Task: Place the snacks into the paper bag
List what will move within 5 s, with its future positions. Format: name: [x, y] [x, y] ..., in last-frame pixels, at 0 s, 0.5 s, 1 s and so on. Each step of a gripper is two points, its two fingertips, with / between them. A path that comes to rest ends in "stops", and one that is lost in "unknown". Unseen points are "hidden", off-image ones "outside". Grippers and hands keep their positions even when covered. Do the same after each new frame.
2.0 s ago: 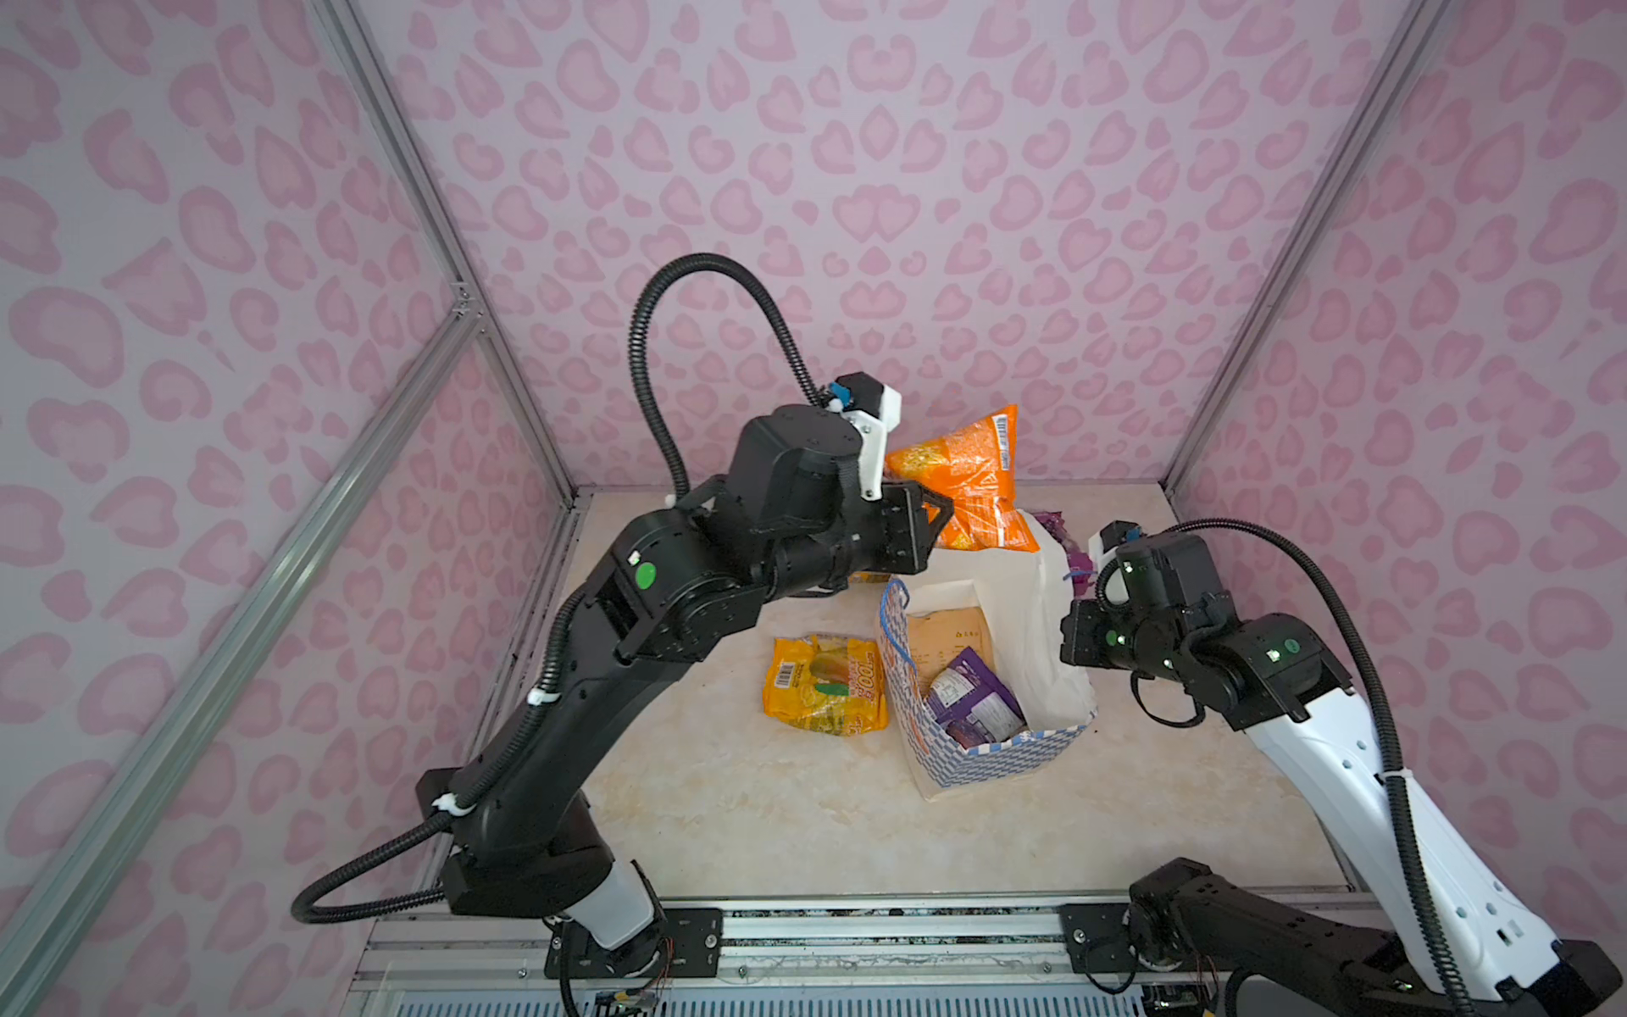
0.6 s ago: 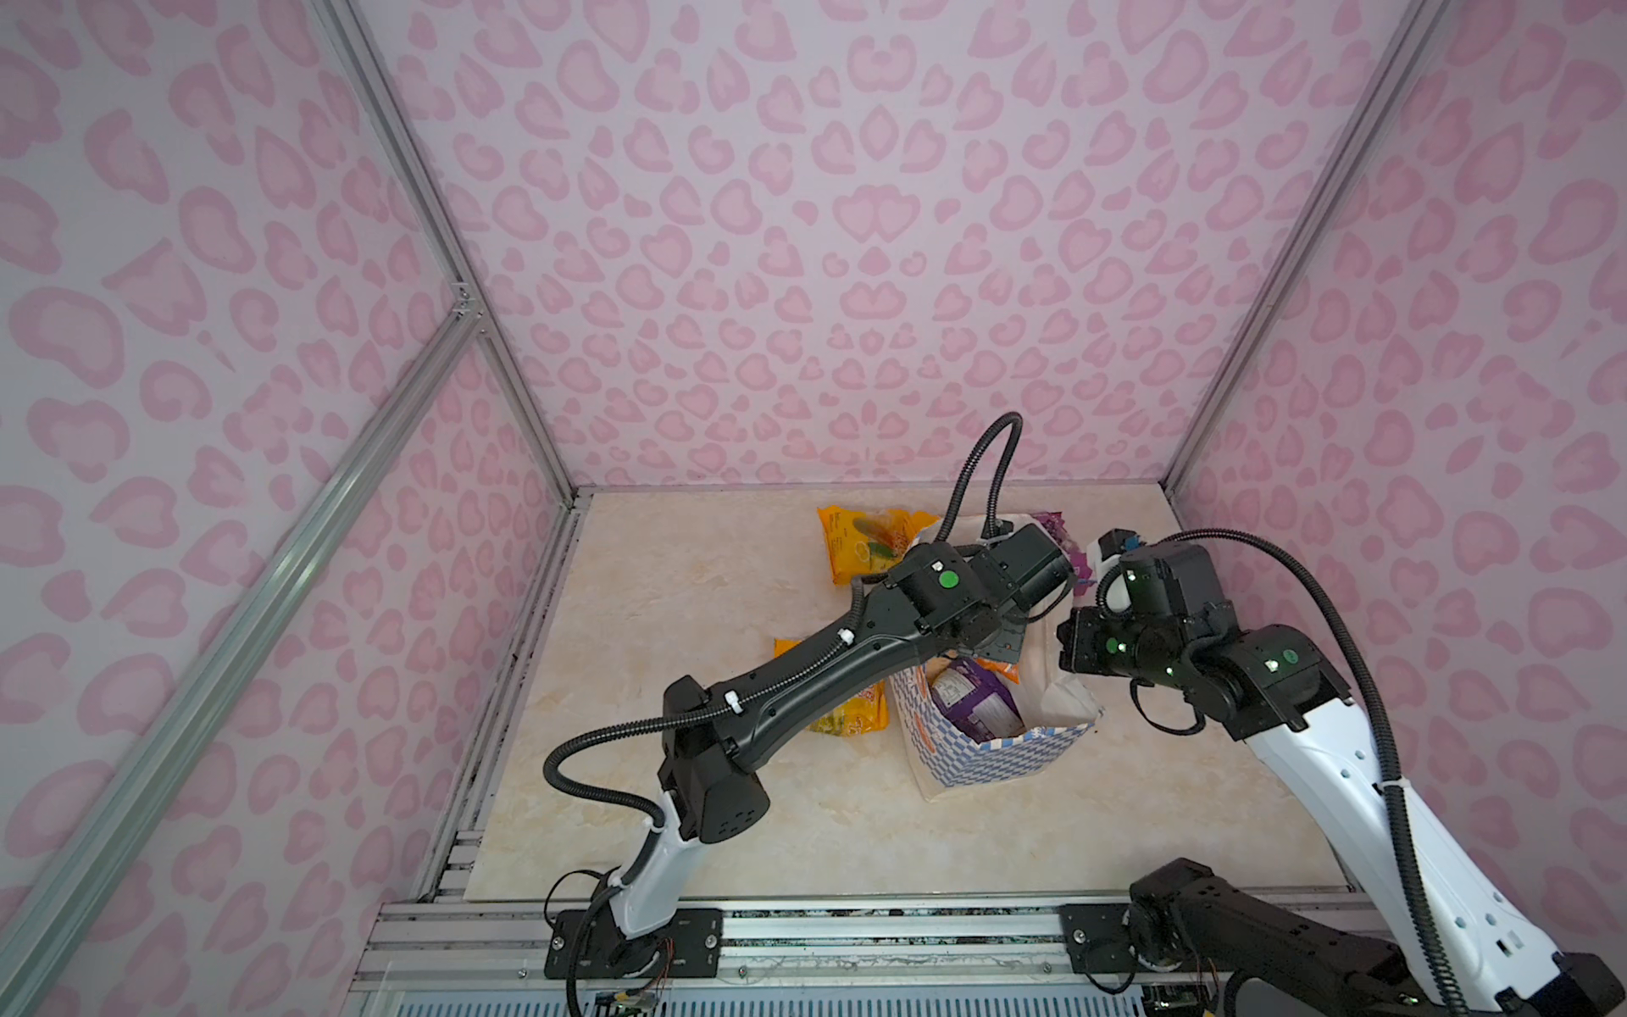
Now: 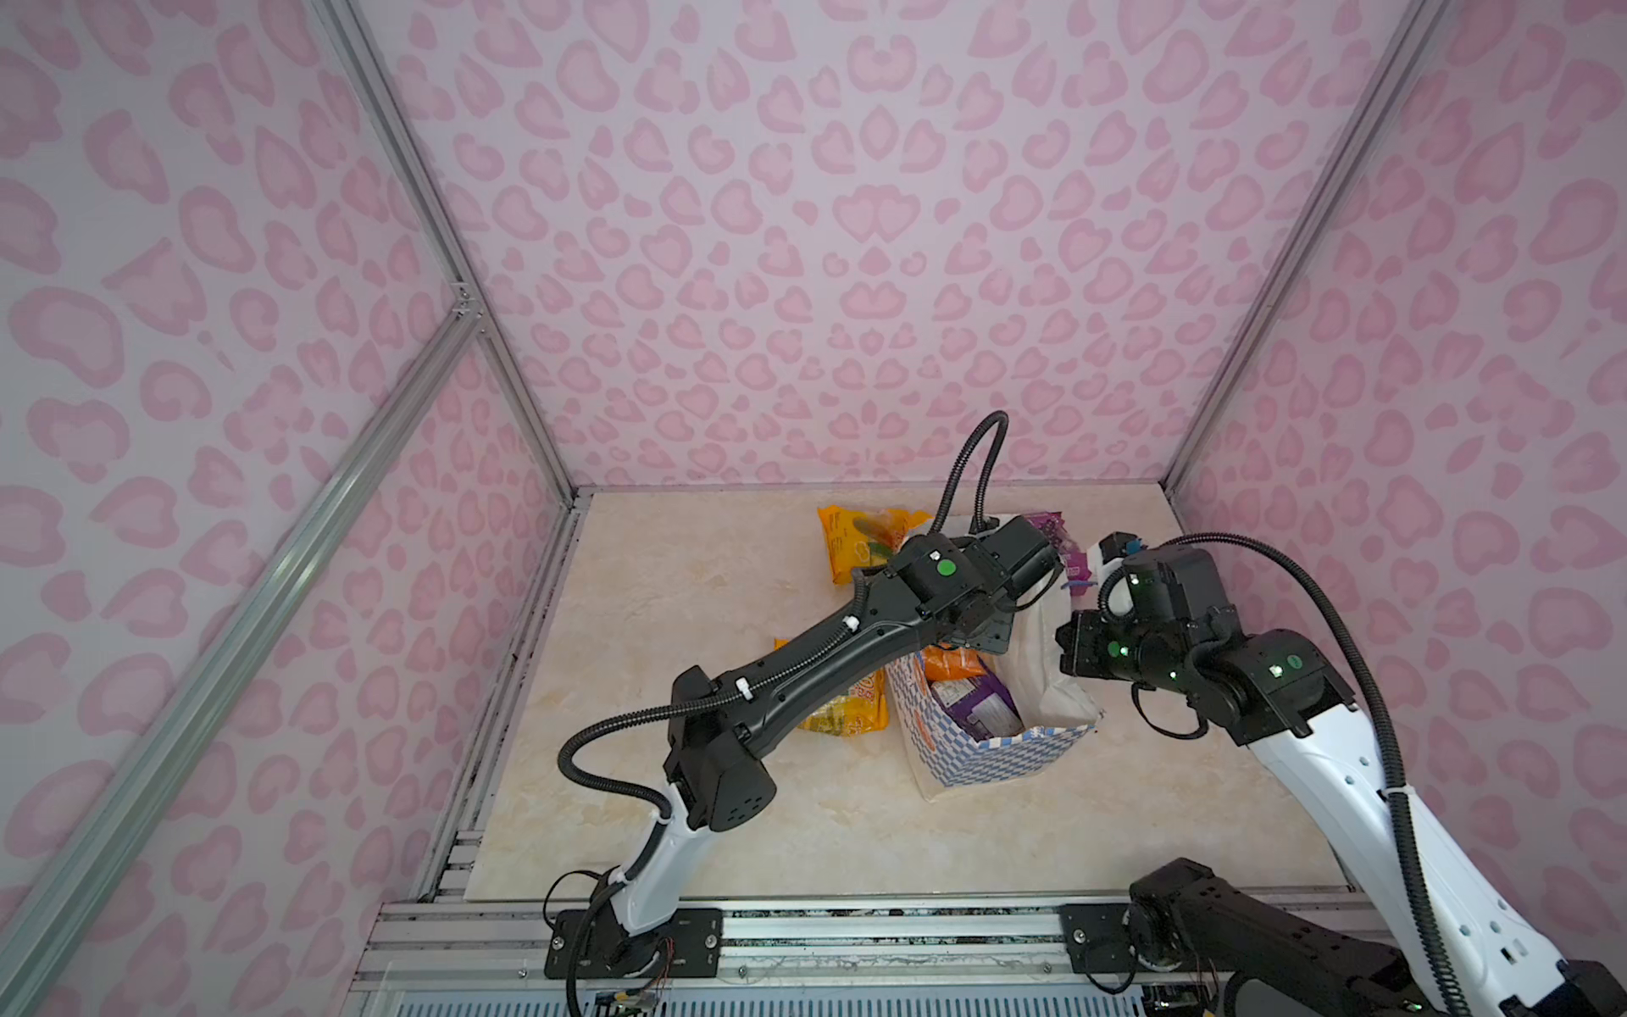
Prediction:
robot's left gripper: [951, 618]/[989, 626] [971, 577]/[1031, 587] [908, 520]/[984, 537] [718, 584]/[794, 578] [729, 692]/[795, 682] [757, 703]/[819, 698] [779, 703]/[836, 697] [802, 701]/[837, 697] [820, 702]/[843, 700] [810, 672]/[821, 670] [789, 654]/[797, 652]

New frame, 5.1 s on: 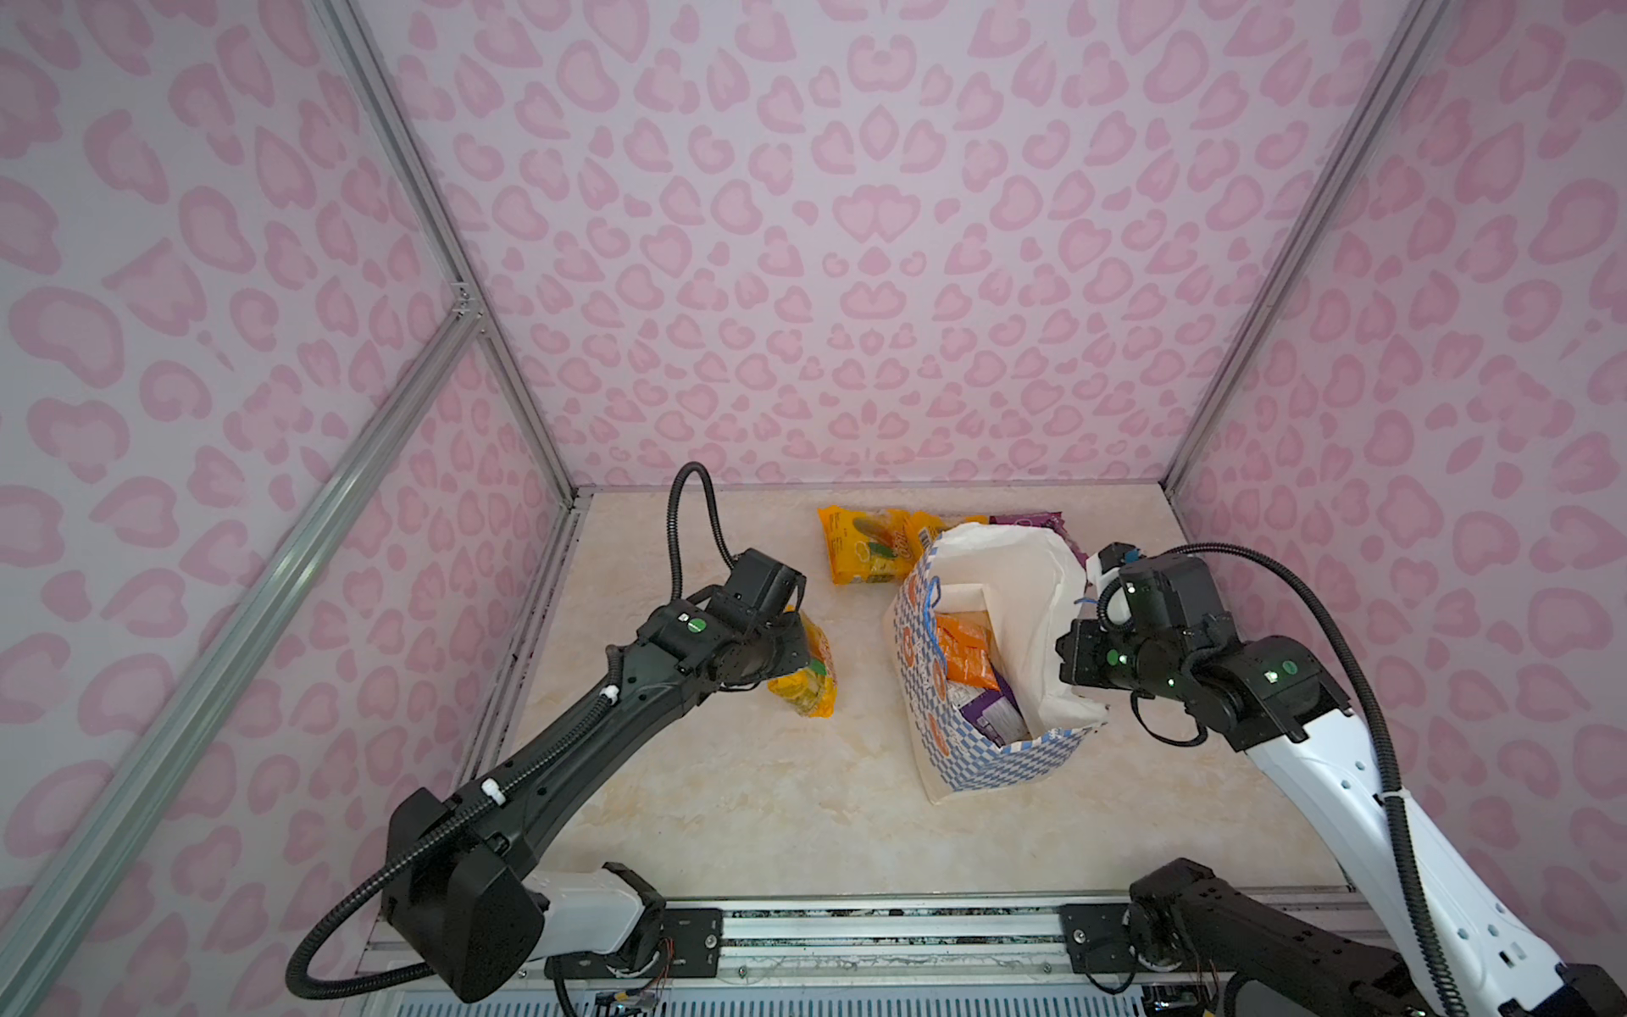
yellow snack packet: [798, 664] [775, 641] [765, 605] [850, 550] [993, 530] [1008, 601] [1007, 669] [1005, 682] stops
robot's left gripper: [783, 650]/[792, 648] [756, 629]/[765, 626] [748, 593]/[757, 590] [828, 528]/[836, 527] [986, 506]/[994, 507] [1011, 590]/[1018, 591] [1016, 626]/[1023, 628] [1010, 682]/[1018, 684] [972, 645]/[1050, 665] [983, 603]/[1069, 622] [884, 568]/[971, 581]

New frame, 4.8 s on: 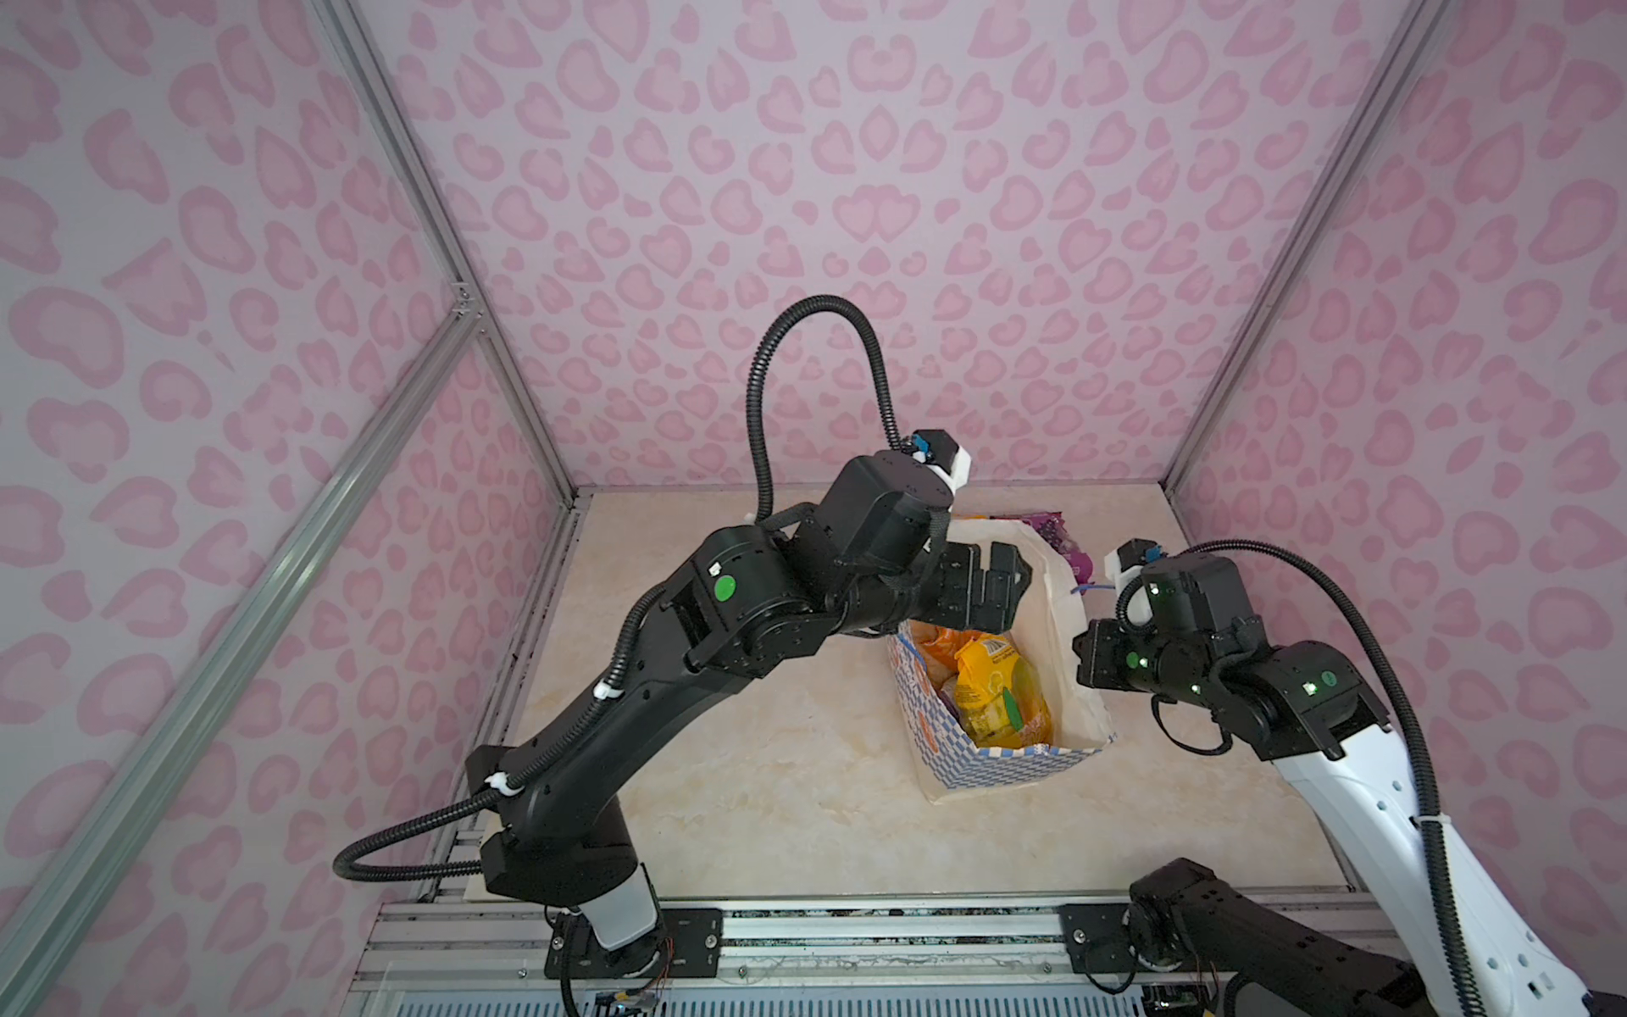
orange snack packet: [948, 648] [958, 633] [962, 633] [967, 633] [974, 633] [971, 631] hidden [806, 604] [768, 627] [786, 634] [787, 634]
yellow snack packet: [997, 692] [999, 686] [1002, 689] [1008, 692] [1012, 694] [1008, 696] [949, 689] [814, 655] [777, 669] [802, 674] [803, 673]
blue checkered paper bag: [999, 661] [999, 659] [1001, 659] [1004, 659] [1004, 659] [997, 658] [956, 647] [806, 630] [766, 657] [782, 670] [783, 670]
robot's left gripper: [943, 563]/[1031, 577] [808, 608]/[891, 610] [878, 676]/[961, 686] [907, 655]/[992, 662] [904, 666]/[942, 666] [933, 665]/[937, 665] [891, 628]/[892, 628] [721, 621]/[722, 621] [681, 655]/[682, 655] [709, 653]/[710, 652] [715, 649]/[716, 649]
robot's right gripper: [1074, 645]/[1076, 645] [1066, 645]/[1068, 645] [1061, 646]/[1063, 646] [1060, 650]/[1063, 650] [1062, 653]/[1064, 653] [1057, 655]/[1059, 655] [1011, 637]/[1013, 637] [875, 602]/[877, 602] [839, 621]/[841, 621] [834, 629]/[863, 627] [844, 588]/[918, 580]

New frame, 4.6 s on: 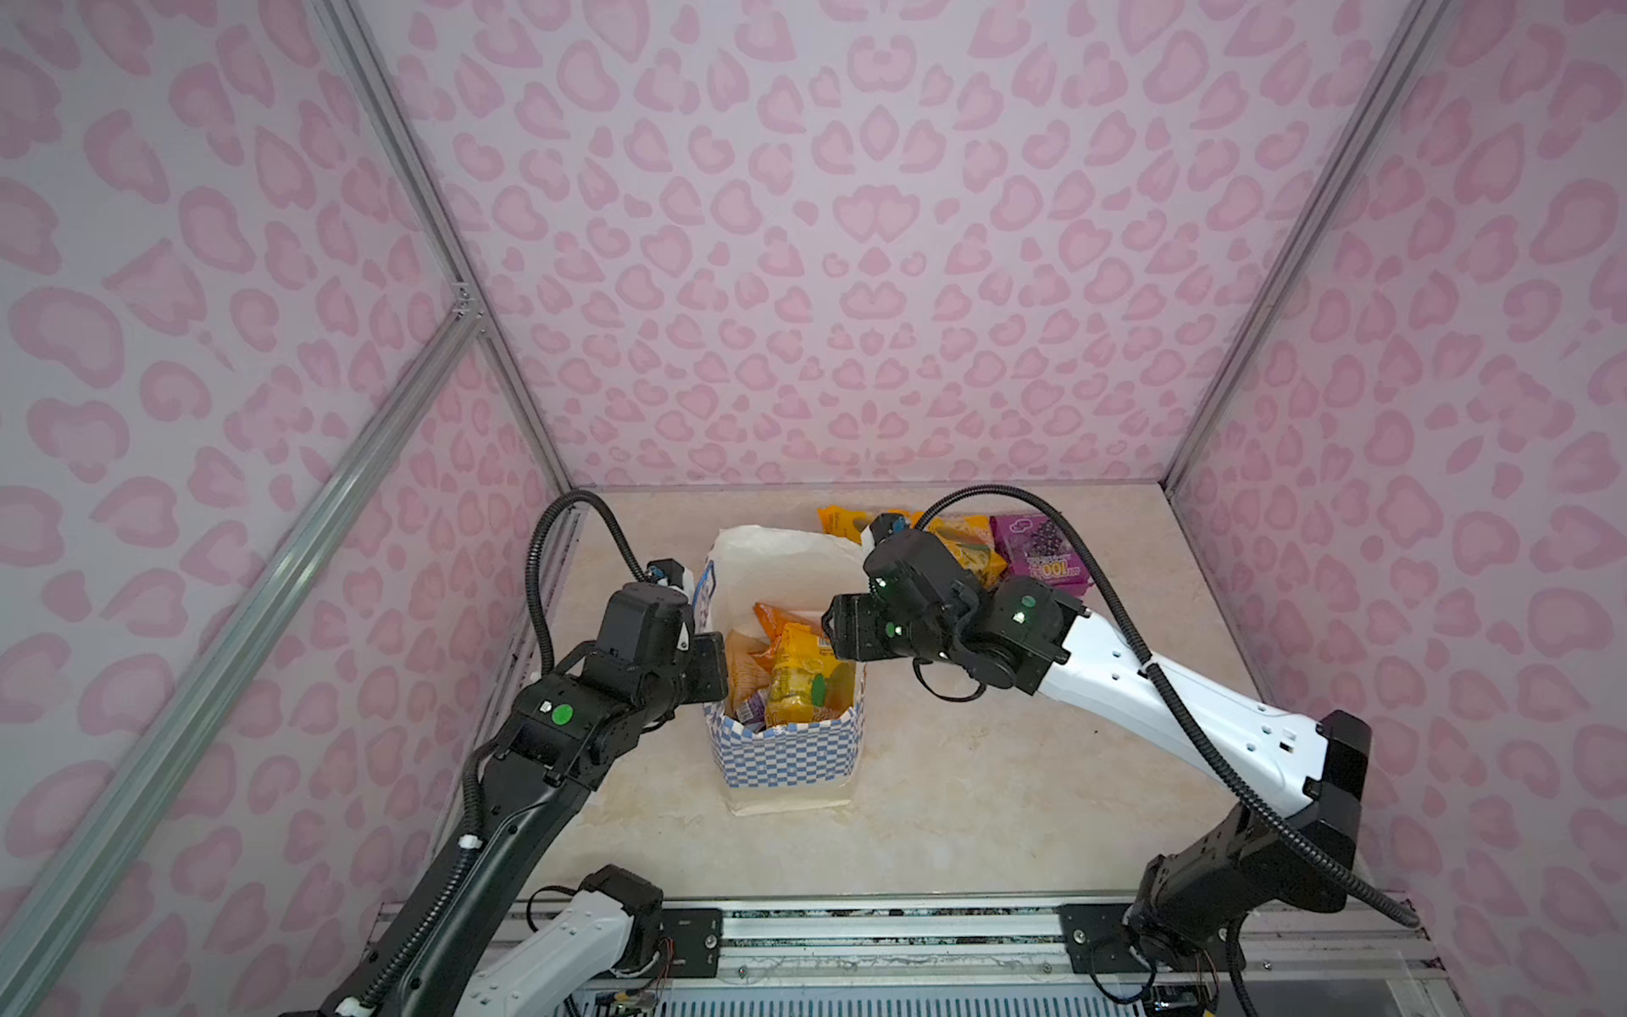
red snack packet: hidden hidden hidden [969, 625] [964, 624] [950, 622] [973, 629] [1012, 606] [1033, 528] [942, 519] [846, 546]
robot's right gripper: [824, 623]/[876, 619] [872, 572]/[947, 566] [1058, 594]/[1118, 621] [1009, 616]/[1052, 641] [982, 610]/[1013, 634] [974, 617]/[991, 630] [1000, 622]/[1003, 624] [1038, 599]/[1042, 601] [1071, 526]/[1075, 527] [960, 486]/[965, 487] [860, 535]/[865, 534]

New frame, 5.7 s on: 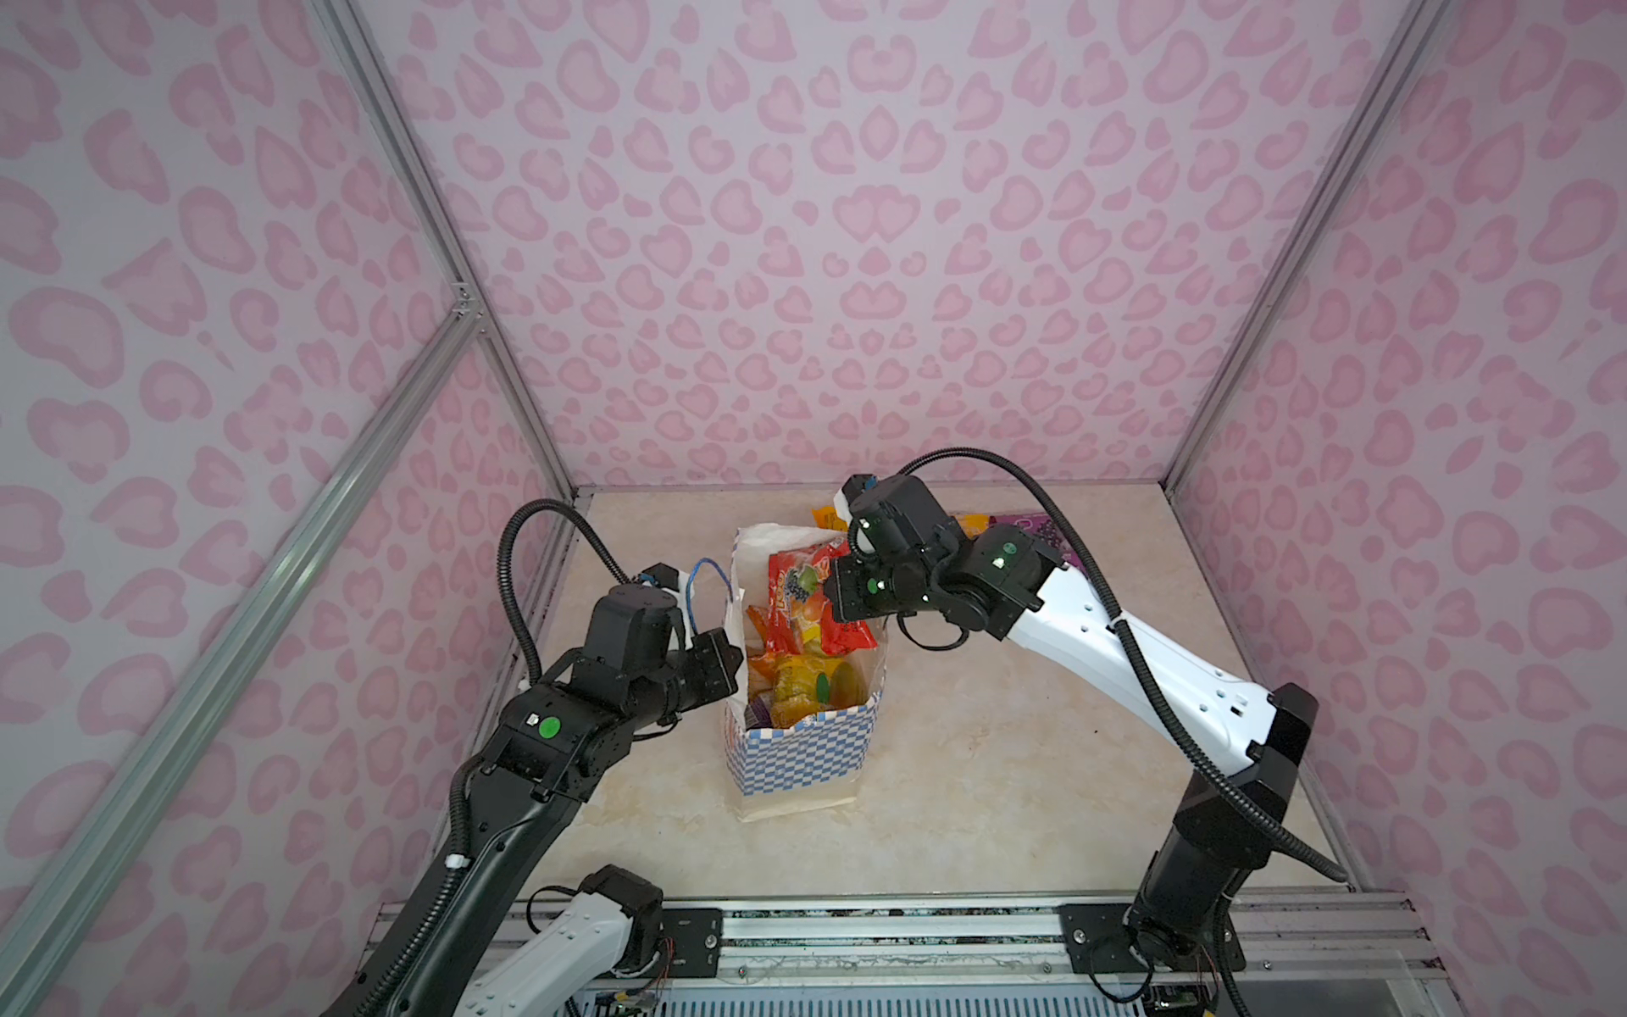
red snack packet: [819, 603] [788, 636] [779, 642] stops
purple snack packet: [1040, 552] [1040, 552] [1040, 552] [1040, 552] [1040, 552] [1040, 552] [1038, 554] [1038, 561] [1041, 571] [1040, 585] [1029, 610]
robot's left gripper: [741, 655]/[742, 654] [739, 656]/[740, 656] [733, 657]/[734, 656] [705, 662]/[706, 662] stops
robot's right gripper: [825, 589]/[830, 588] [785, 618]/[790, 618] [773, 575]/[822, 562] [906, 503]/[972, 496] [1039, 537]/[1100, 563] [1039, 556]/[1086, 589] [1049, 537]/[1090, 571] [1039, 566]/[1067, 590] [1044, 595]/[1048, 599] [1049, 598]/[1051, 599] [1031, 622]/[1069, 654]

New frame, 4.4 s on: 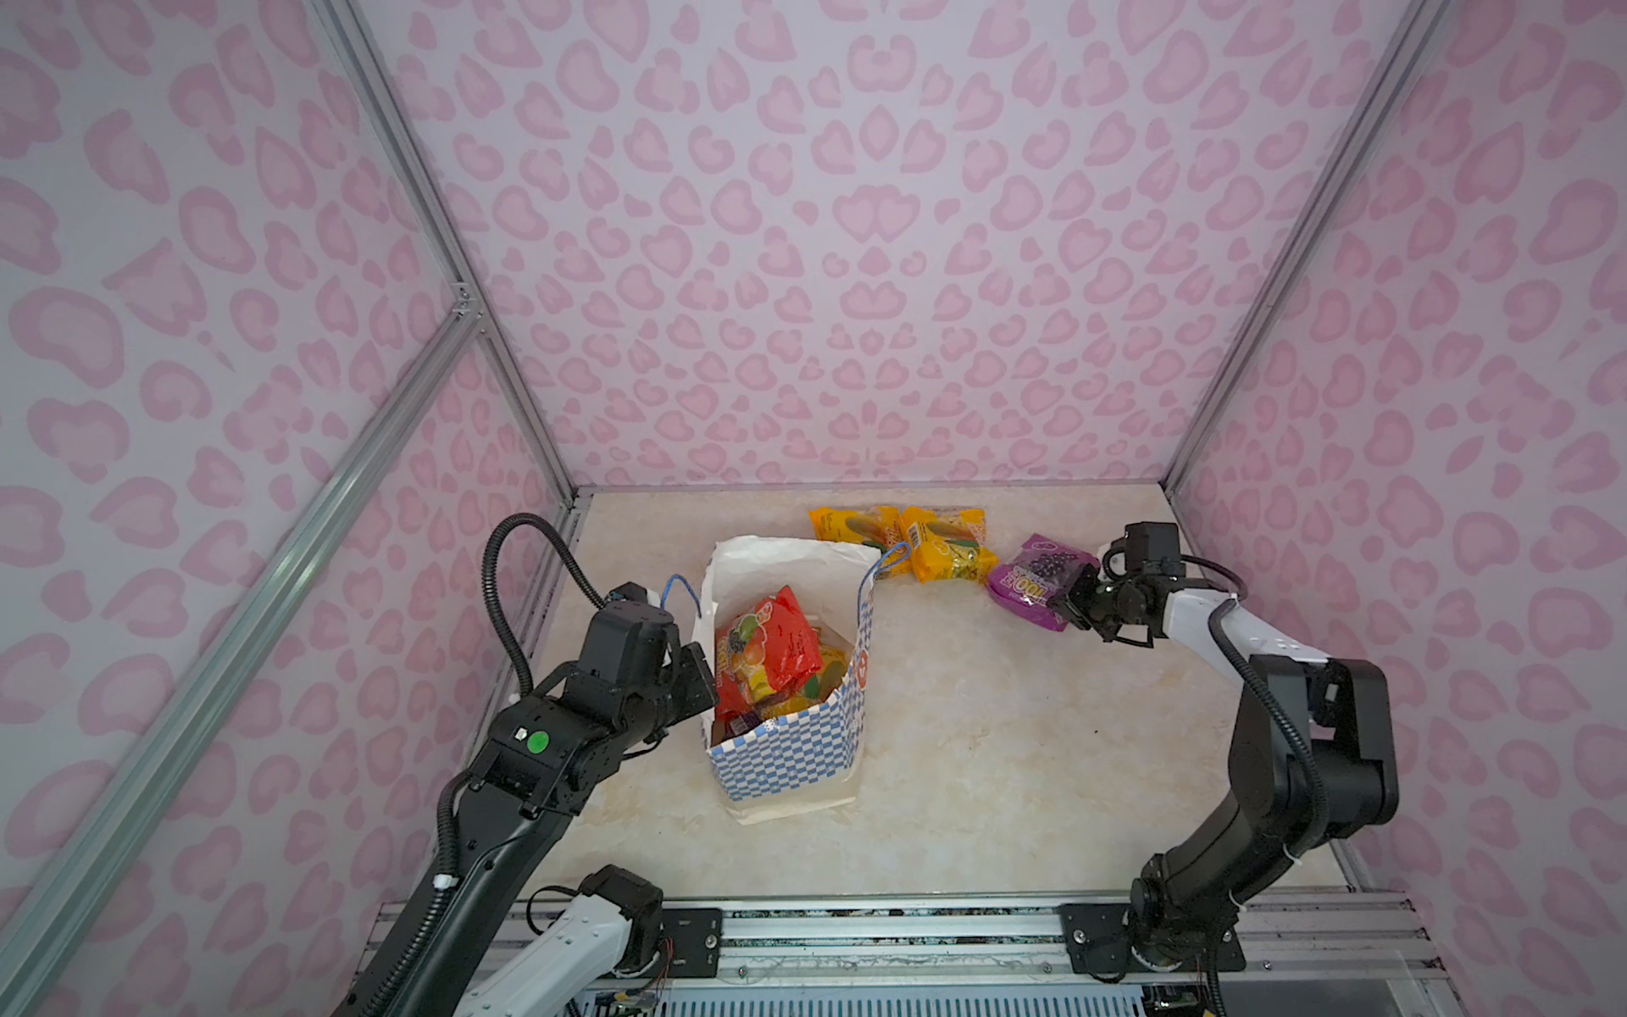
purple snack packet: [1042, 580] [1031, 605] [1021, 626] [1017, 627] [1027, 628] [1058, 610] [1075, 557] [965, 530] [865, 522] [814, 582] [799, 609]
robot's right gripper: [1048, 601]/[1049, 602] [1024, 630]/[1050, 653] [1059, 606]/[1105, 645] [1038, 614]/[1068, 644] [1052, 615]/[1056, 620] [1081, 580]/[1083, 583] [1101, 523]/[1103, 526] [1020, 456]/[1023, 457] [859, 473]/[863, 473] [815, 547]/[819, 547] [783, 572]/[787, 571]

